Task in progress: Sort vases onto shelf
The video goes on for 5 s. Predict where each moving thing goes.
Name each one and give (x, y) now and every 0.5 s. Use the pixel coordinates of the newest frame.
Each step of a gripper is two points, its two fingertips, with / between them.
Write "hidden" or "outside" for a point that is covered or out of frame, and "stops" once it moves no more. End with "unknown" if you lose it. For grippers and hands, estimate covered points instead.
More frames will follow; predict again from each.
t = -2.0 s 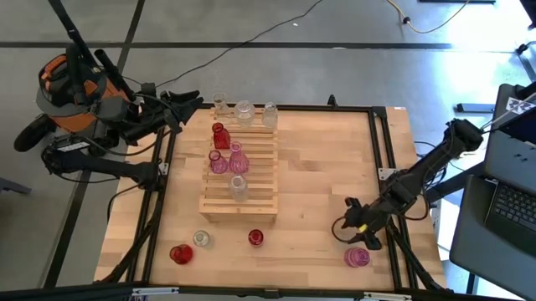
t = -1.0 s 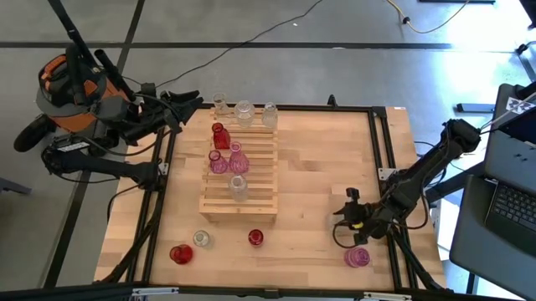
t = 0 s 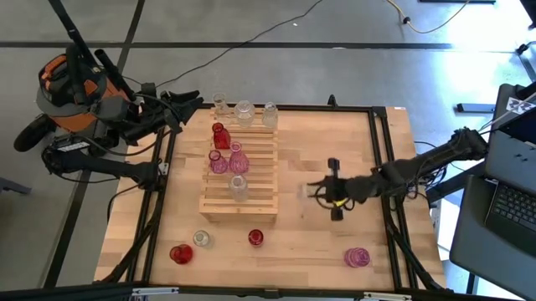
clear square glass vase: (309, 191) (287, 177) (265, 188) stops
pink ribbed glass vase: (357, 258) (357, 258) (357, 258) (357, 258) (357, 258) (357, 258) (357, 258) (358, 260) (357, 260) (348, 245) (334, 222)
robot's right gripper: (309, 194)/(309, 190) (284, 170)/(284, 166) (264, 189)/(263, 185) (261, 190)/(260, 186) (259, 193)/(258, 181) (299, 203)/(294, 186) (357, 255)/(351, 238) (363, 268)/(359, 251) (357, 270)/(353, 256) (345, 250)/(344, 240) (325, 216)/(326, 211)

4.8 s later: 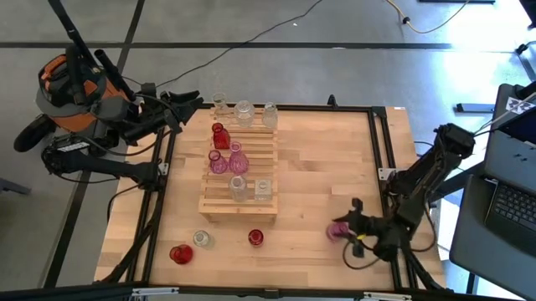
pink ribbed glass vase: (339, 231) (327, 208) (314, 182) (296, 159) (271, 157) (262, 163) stops
robot's left gripper: (200, 93)/(203, 98) (200, 93)/(203, 98) (200, 93)/(203, 98) (200, 93)/(203, 98) (200, 93)/(203, 98) (200, 93)/(203, 98) (200, 93)/(203, 98) (200, 93)/(203, 98) (208, 111)/(208, 115) (200, 194)/(192, 197) (176, 246)/(177, 258)
robot's right gripper: (333, 232)/(333, 223) (316, 203)/(317, 198) (305, 183)/(306, 178) (292, 144)/(294, 138) (260, 150)/(261, 144) (250, 161)/(251, 155) (250, 161)/(251, 147) (256, 145)/(257, 127) (262, 139)/(264, 122) stops

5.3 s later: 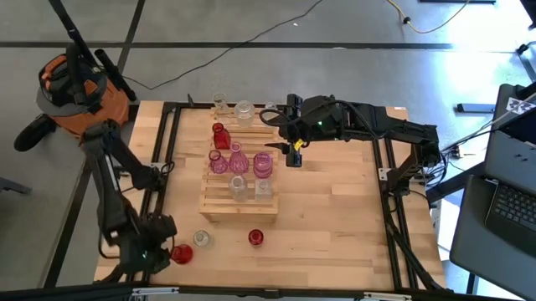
red round glass vase: (181, 254) (181, 254) (179, 251) (178, 239) (188, 195) (205, 160) (227, 153) (249, 146) (262, 138) (263, 136) (264, 130)
robot's left gripper: (165, 243)/(170, 258) (166, 237)/(176, 248) (168, 240)/(177, 250) (170, 242)/(170, 242) (177, 208)/(177, 208) (192, 155)/(192, 155) (238, 147)/(238, 147) (258, 144)/(258, 144) (256, 139)/(256, 139) (256, 143)/(259, 148) (241, 133)/(246, 142)
robot's right gripper: (266, 142)/(267, 124) (266, 142)/(267, 124) (265, 143)/(266, 125) (263, 141)/(264, 123) (255, 148)/(253, 128) (251, 145)/(247, 123) (246, 161)/(242, 141) (252, 149)/(251, 131) (249, 142)/(248, 133) (250, 141)/(249, 132) (253, 132)/(254, 123)

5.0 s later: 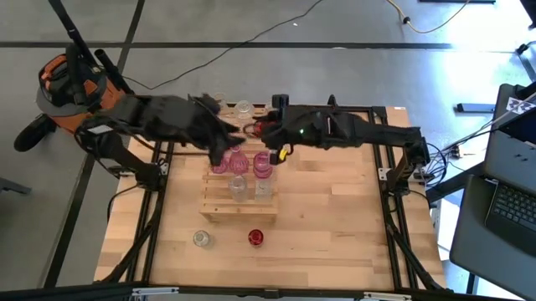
red round glass vase: (264, 130) (267, 131) (266, 133) (256, 135) (251, 135) (255, 135) (261, 135) (267, 136) (268, 140) stops
robot's left gripper: (241, 133)/(246, 142) (216, 119)/(222, 128) (213, 114)/(220, 123) (213, 114)/(220, 123) (213, 109)/(220, 118) (212, 109)/(220, 118) (212, 109)/(220, 118) (211, 107)/(219, 115) stops
robot's right gripper: (253, 132)/(254, 123) (256, 121)/(256, 112) (255, 133)/(256, 125) (246, 132)/(247, 124) (238, 132)/(238, 125) (242, 140)/(241, 133) (249, 132)/(249, 124) (252, 139)/(252, 131) (257, 137)/(258, 130) (254, 140)/(255, 134) (254, 143)/(255, 133)

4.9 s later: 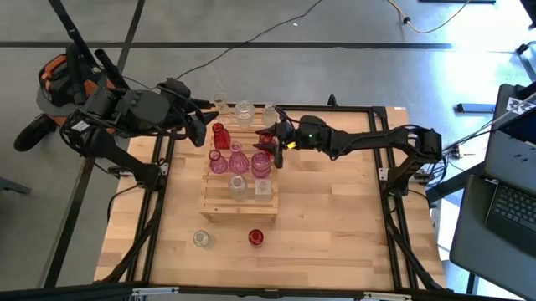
red round glass vase: (267, 143) (267, 143) (268, 144) (268, 144) (268, 144) (264, 143) (259, 143) (254, 144) stops
robot's right gripper: (254, 143)/(255, 134) (250, 139)/(252, 126) (265, 130)/(264, 123) (282, 141)/(282, 141) (278, 143)/(278, 143) (272, 141)/(272, 141) (266, 142)/(266, 142) (260, 137)/(260, 137) (264, 130)/(264, 130) (262, 143)/(262, 143) (258, 141)/(258, 141)

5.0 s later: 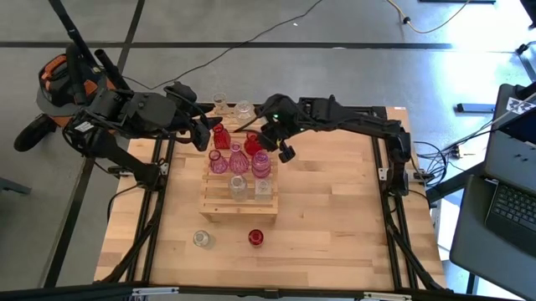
red round glass vase: (253, 144) (251, 143) (250, 141) (248, 139) stops
robot's left gripper: (214, 109)/(222, 118) (214, 109)/(222, 118) (214, 109)/(222, 118) (214, 110)/(222, 119) (214, 110)/(222, 119) (218, 113)/(226, 122) (223, 118)/(231, 127) (223, 119)/(231, 129) (224, 120)/(231, 129) (220, 133)/(227, 142) (189, 191)/(192, 202)
robot's right gripper: (258, 141)/(258, 141) (254, 140)/(254, 140) (253, 136)/(253, 136) (249, 136)/(249, 136) (246, 136)/(246, 136) (243, 135)/(243, 135) (244, 136)/(244, 136) (244, 137)/(244, 137) (246, 131)/(244, 128) (262, 134)/(261, 131) (306, 182)/(305, 180)

